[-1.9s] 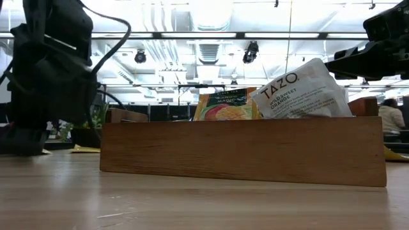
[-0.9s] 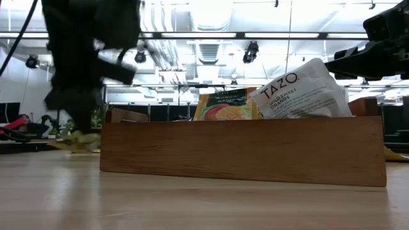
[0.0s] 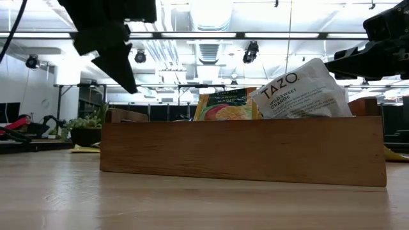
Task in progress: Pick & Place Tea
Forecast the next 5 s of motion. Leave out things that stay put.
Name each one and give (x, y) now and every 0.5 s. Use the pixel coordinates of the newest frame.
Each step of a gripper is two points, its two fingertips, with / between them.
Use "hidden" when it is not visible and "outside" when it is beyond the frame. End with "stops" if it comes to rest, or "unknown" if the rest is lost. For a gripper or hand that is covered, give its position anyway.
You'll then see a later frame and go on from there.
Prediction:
yellow-green tea packet: (112, 146) (112, 146) (139, 97) (167, 49) hidden hidden hidden hidden hidden hidden hidden
robot's left gripper: (136, 83)/(136, 83) (132, 117)/(136, 120) (112, 160)/(114, 162) (154, 91)/(155, 91) outside outside outside outside outside outside outside
robot's right gripper: (327, 67)/(323, 67) (327, 67)/(323, 67) (327, 67)/(323, 67) (327, 67)/(323, 67) (327, 67)/(323, 67) (327, 67)/(323, 67) (348, 49)/(341, 51) (347, 11)/(340, 15) outside outside outside

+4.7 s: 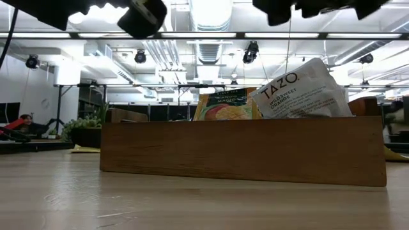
yellow-green tea packet: hidden hidden (206, 11) (211, 27) (209, 43) (196, 54) (182, 66) (175, 90) (171, 123) (180, 129) (183, 132)
white Tazo tea packet: (305, 107) (305, 107) (305, 107) (305, 107) (305, 107) (305, 107) (305, 107) (300, 108) (291, 110) (279, 111) (276, 112)
robot's left gripper: outside outside outside outside (219, 26)/(217, 16) (156, 67)/(160, 62) (147, 35)/(152, 29) (147, 34)/(152, 29) (148, 34)/(152, 28) (146, 33)/(150, 27) (146, 32)/(150, 26)
robot's right gripper: outside/(252, 2) outside outside/(200, 1) outside/(221, 1) (230, 25)/(228, 26) (219, 26)/(219, 27) (201, 38)/(201, 39) (170, 90)/(170, 91) (167, 113)/(167, 113) (180, 122)/(180, 122) (187, 118)/(189, 118)

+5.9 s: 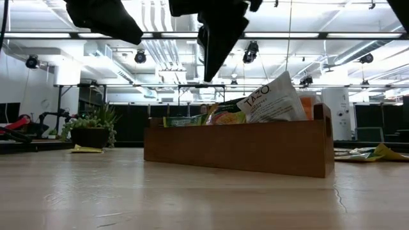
wooden tea box: (240, 144) (240, 144) (234, 144) (225, 144) (217, 144) stops
yellow-green tea packet: (185, 137) (185, 137) (177, 136) (164, 134) (154, 133) stops
orange mango tea packet: (228, 126) (228, 126) (225, 125) (220, 124) stops
robot's left gripper: (139, 31)/(142, 24) (137, 30)/(140, 22) (137, 30)/(140, 22) (137, 30)/(140, 22) (136, 33)/(138, 26) (136, 33)/(138, 26) (129, 50)/(130, 45) (131, 81)/(137, 79) (104, 122)/(112, 122) (86, 127)/(91, 130) (85, 153)/(91, 155)
robot's right gripper: (212, 75)/(208, 81) (222, 83)/(211, 89) (212, 133)/(209, 132) (220, 139)/(218, 139) (225, 140)/(224, 140) (223, 95)/(217, 100) outside outside outside outside outside

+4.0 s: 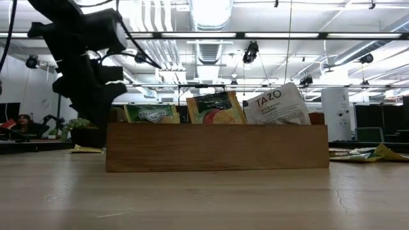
yellow-green tea packet: (87, 149) (87, 149) (87, 149) (91, 149) (146, 95) hidden hidden (176, 44) (175, 50) (174, 51) (167, 57)
robot's left gripper: (104, 122)/(112, 122) (86, 127)/(91, 130) (85, 153)/(91, 155) (88, 156)/(89, 156) (152, 90)/(152, 90) outside outside (175, 27)/(175, 27) (175, 29)/(175, 29) (174, 31)/(174, 31) (168, 34)/(168, 34)
robot's right gripper: outside outside outside outside outside outside outside outside (223, 9)/(216, 4) (184, 27)/(181, 21) (183, 45)/(181, 40)

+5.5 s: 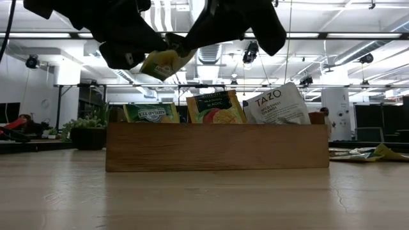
yellow-green tea packet: (168, 57) (171, 59) (170, 60) (170, 56) (170, 51) (175, 46) (183, 41) (215, 35) (202, 37) (173, 55) (171, 82)
robot's left gripper: (168, 34)/(168, 34) (169, 37)/(169, 37) (168, 40)/(168, 40) (169, 35)/(169, 35) (169, 30)/(169, 30) (172, 23)/(172, 23) (177, 13)/(177, 12) (145, 8)/(145, 8) (143, 11)/(143, 11) stops
robot's right gripper: (185, 48)/(185, 47) (187, 47)/(187, 47) (195, 49)/(195, 49) (194, 48)/(194, 48) (188, 42)/(185, 38) (180, 34)/(178, 31) (182, 34)/(182, 34) (219, 21)/(219, 21) (200, 22)/(200, 22) (172, 46)/(172, 46) (156, 78)/(157, 78)

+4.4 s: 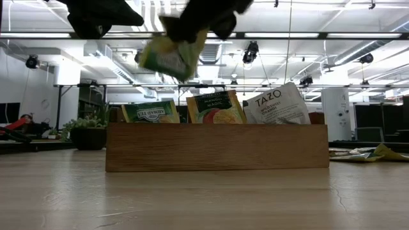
wooden tea box: (217, 145) (222, 145) (227, 145) stops
yellow-green tea packet: (153, 133) (159, 134) (164, 134) stops
yellow-green tea packet: (174, 49) (171, 77) (169, 105) (169, 118) (172, 122) (175, 125) stops
orange mango tea packet: (218, 121) (223, 121) (227, 121) stops
white Tazo tea packet: (281, 116) (285, 116) (289, 116) stops
robot's left gripper: (142, 10)/(142, 10) (142, 11)/(142, 11) (142, 11)/(142, 11) (142, 11)/(142, 11) (142, 11)/(142, 11) (147, 8)/(147, 8) (149, 11)/outside (155, 13)/outside (156, 5)/outside (144, 4)/outside (136, 5)/outside
robot's right gripper: (173, 38)/(173, 38) (155, 69)/(155, 69) (161, 106)/(161, 106) (161, 102)/(161, 102) (168, 81)/(169, 84) (178, 63)/(179, 67) (199, 32)/(199, 35) (265, 27)/(263, 28) (334, 47)/(329, 51) (399, 100)/(381, 103) outside

